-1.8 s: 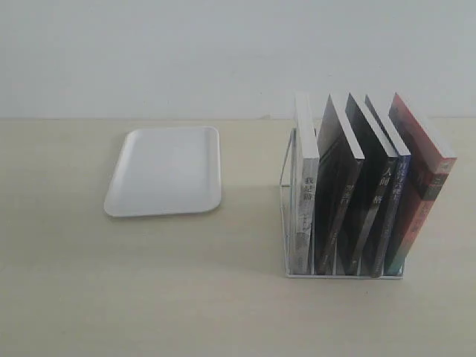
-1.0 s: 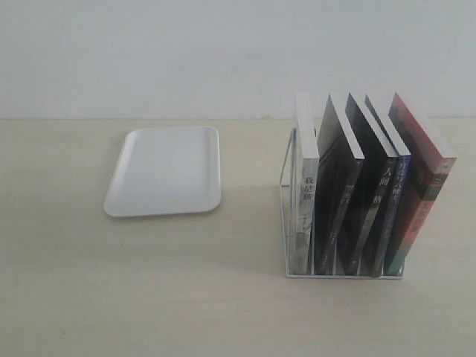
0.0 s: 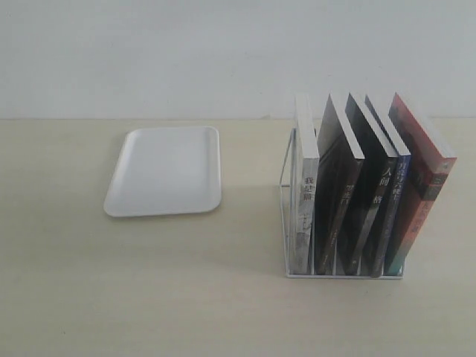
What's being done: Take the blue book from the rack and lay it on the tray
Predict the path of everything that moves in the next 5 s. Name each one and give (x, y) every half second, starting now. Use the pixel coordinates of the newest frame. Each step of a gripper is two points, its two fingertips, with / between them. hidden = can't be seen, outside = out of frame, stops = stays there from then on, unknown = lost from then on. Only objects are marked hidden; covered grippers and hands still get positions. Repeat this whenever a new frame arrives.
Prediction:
red book: (411, 180) (411, 180) (411, 180) (411, 180) (411, 180) (411, 180) (412, 180) (418, 150) (425, 106) (426, 116) (426, 160)
robot's right gripper: outside outside outside (412, 112)/(450, 114) (414, 136)/(452, 135) (409, 142)/(446, 142) (409, 156)/(425, 156) (412, 149)/(428, 150) (430, 79)/(447, 79) (429, 91)/(447, 91) (425, 130)/(442, 130)

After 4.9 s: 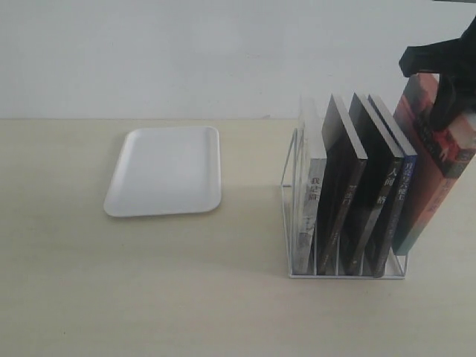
red book: (428, 158) (421, 168) (414, 179) stops
white book: (308, 181) (308, 181) (308, 181) (308, 181) (308, 181) (308, 181) (308, 181) (309, 181) (311, 179) (316, 149) (321, 119)
robot's right gripper: (428, 125)/(445, 126) (417, 143)/(433, 144) (405, 140)/(441, 141) (388, 41)/(424, 49) (325, 66)/(361, 72) (283, 118)/(317, 122) (286, 132)/(311, 134) (286, 139)/(325, 140) (296, 152)/(312, 153) (299, 138)/(316, 138) (312, 72)/(331, 73)

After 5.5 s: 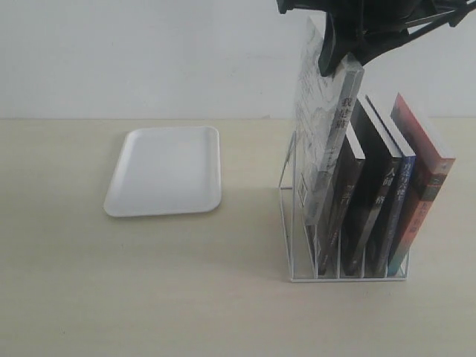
white book: (322, 120) (322, 120) (315, 158) (314, 172) (313, 186) stops
robot's right gripper: (317, 71)/(336, 72) (316, 74)/(335, 74) (301, 120)/(318, 120) (300, 131)/(316, 130) (294, 125)/(327, 124) (326, 62)/(357, 61) (365, 40)/(365, 39) (376, 97)/(408, 89) (384, 127)/(400, 123) (413, 114)/(414, 114) (373, 106)/(373, 106)

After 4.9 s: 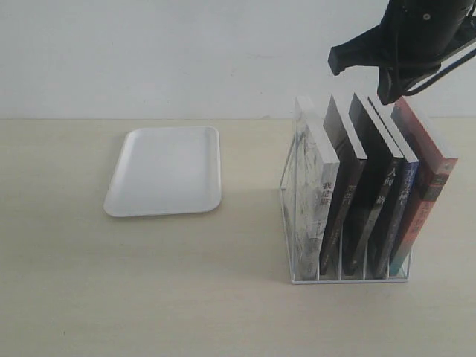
robot's right gripper: (379, 102)/(379, 102) (378, 111)/(378, 111) (381, 111)/(381, 111) (395, 112)/(395, 112) (399, 91)/(399, 91) (378, 99)/(397, 93) (377, 106)/(393, 102) (381, 104)/(397, 100) (378, 112)/(394, 108) (373, 127)/(388, 123) (364, 135)/(379, 132)

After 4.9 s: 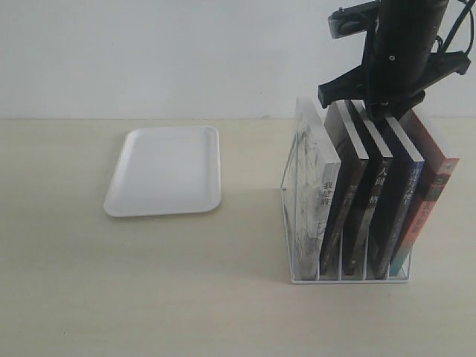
blue book with crescent moon cover: (389, 185) (389, 185) (427, 101) (393, 59) (359, 17) (269, 59) (167, 116) (164, 119) (169, 119) (167, 127) (165, 142)
robot's right gripper: (365, 134)/(380, 130) (368, 129)/(378, 127) (433, 21)/(446, 18) (447, 5)/(461, 2) outside outside (143, 89)/(149, 78) (103, 126)/(102, 115) (140, 106)/(141, 98) (149, 127)/(150, 119) (140, 145)/(148, 110)

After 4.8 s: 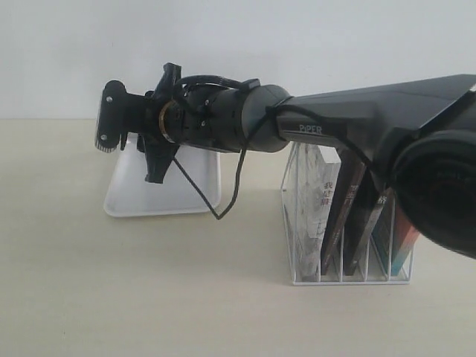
blue book with crescent moon cover: (165, 135) (164, 153) (163, 167) stops
robot's right gripper: (142, 140)/(146, 113) (132, 145)/(145, 111) (136, 109)/(154, 79) (173, 84)/(173, 84) outside outside outside outside outside outside outside

